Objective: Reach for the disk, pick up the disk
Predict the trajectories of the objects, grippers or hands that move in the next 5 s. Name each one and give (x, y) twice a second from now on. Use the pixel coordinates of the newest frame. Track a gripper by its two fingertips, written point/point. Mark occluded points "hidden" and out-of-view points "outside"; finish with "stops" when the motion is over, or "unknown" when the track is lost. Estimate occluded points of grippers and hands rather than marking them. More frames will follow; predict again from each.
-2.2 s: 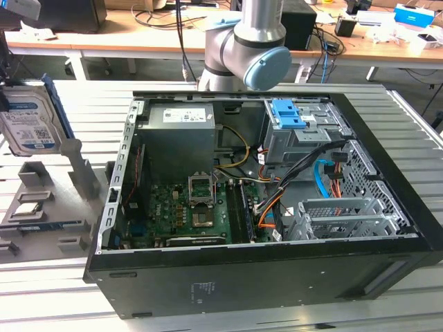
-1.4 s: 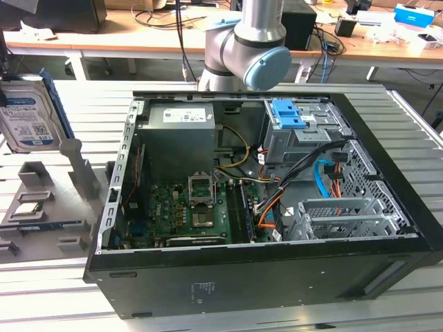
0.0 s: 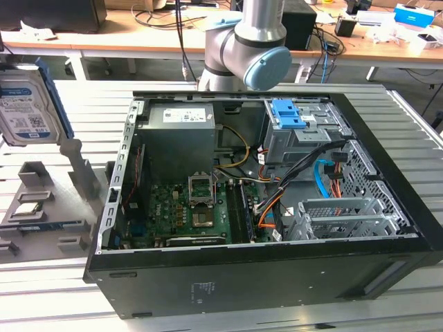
hard disk in blue caddy: (27, 105) (25, 102) (22, 97) (19, 92) (16, 84) (12, 76) (8, 69) (6, 64) (4, 59) (3, 56) (14, 56)
black two-finger gripper: (0, 96)/(0, 89) (0, 92)/(0, 85) (0, 87)/(0, 80) (0, 81)/(0, 74) (0, 73)/(0, 66) (0, 64)/(0, 58) (0, 56)/(0, 50) (0, 51)/(0, 45) (0, 46)/(0, 40) (0, 42)/(0, 37) (0, 42)/(0, 37)

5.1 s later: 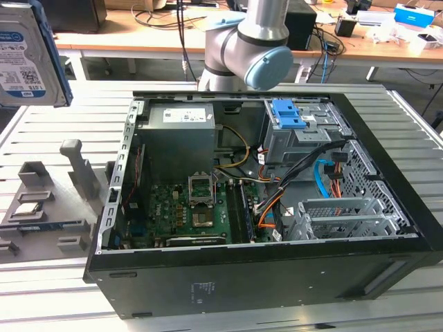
hard disk in blue caddy: (17, 56) (28, 56) (42, 56) (57, 56) (73, 57) (89, 57) (104, 57) (120, 57) (135, 57) (153, 58) (179, 58)
black two-finger gripper: (0, 42)/(0, 37) (0, 43)/(3, 37) (7, 43)/(13, 37) (25, 43)/(31, 38) (43, 43)/(49, 38) (61, 44)/(66, 38) (78, 44)/(83, 38) (96, 44)/(99, 38) (113, 45)/(116, 39) (132, 45)/(135, 39) (161, 46)/(162, 39)

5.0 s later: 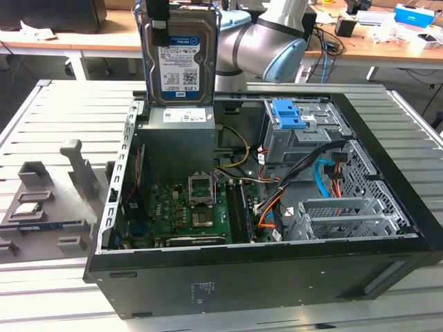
hard disk in blue caddy: (179, 58) (202, 58) (221, 58) (236, 59) (243, 59) (247, 60) (248, 65) (250, 70) (252, 74) (253, 77) (255, 81)
black two-finger gripper: (161, 46)/(162, 39) (184, 46)/(185, 40) (205, 46)/(205, 40) (222, 47)/(221, 41) (228, 47)/(228, 41) (232, 48)/(231, 42) (233, 53)/(233, 46) (235, 57)/(234, 51) (236, 62)/(235, 55) (237, 65)/(236, 58) (238, 69)/(237, 62)

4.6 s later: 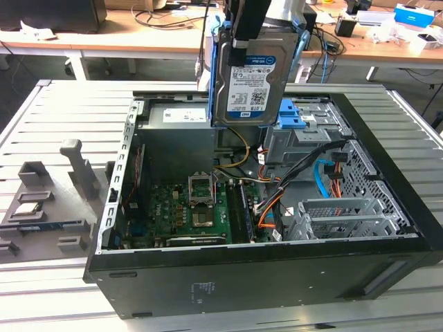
hard disk in blue caddy: (253, 77) (255, 82) (256, 88) (258, 93) (259, 97) (261, 102) (262, 106) (264, 113) (266, 118) (268, 124) (270, 130)
black two-finger gripper: (237, 66)/(236, 59) (238, 70)/(237, 63) (239, 75)/(238, 68) (240, 81)/(239, 73) (241, 86)/(240, 78) (242, 90)/(241, 82) (243, 95)/(242, 87) (245, 102)/(244, 93) (247, 108)/(245, 99) (249, 115)/(247, 105) (251, 121)/(249, 112)

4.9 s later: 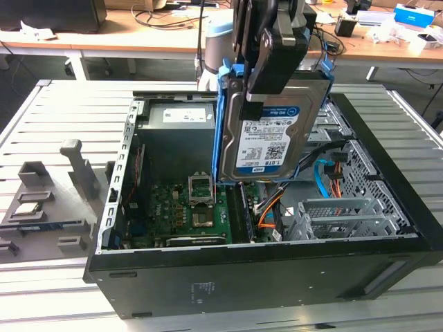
hard disk in blue caddy: (270, 129) (272, 137) (274, 145) (277, 153) (280, 161) (283, 169) (295, 170) (309, 170) (323, 170) (341, 167) (366, 160)
black two-finger gripper: (251, 120)/(248, 110) (253, 129)/(251, 119) (255, 137)/(253, 127) (257, 147)/(255, 135) (259, 156)/(257, 144) (261, 164)/(259, 152) (275, 166)/(271, 153) (291, 166)/(286, 153) (307, 165)/(302, 153) (328, 163)/(322, 150) (356, 156)/(349, 144)

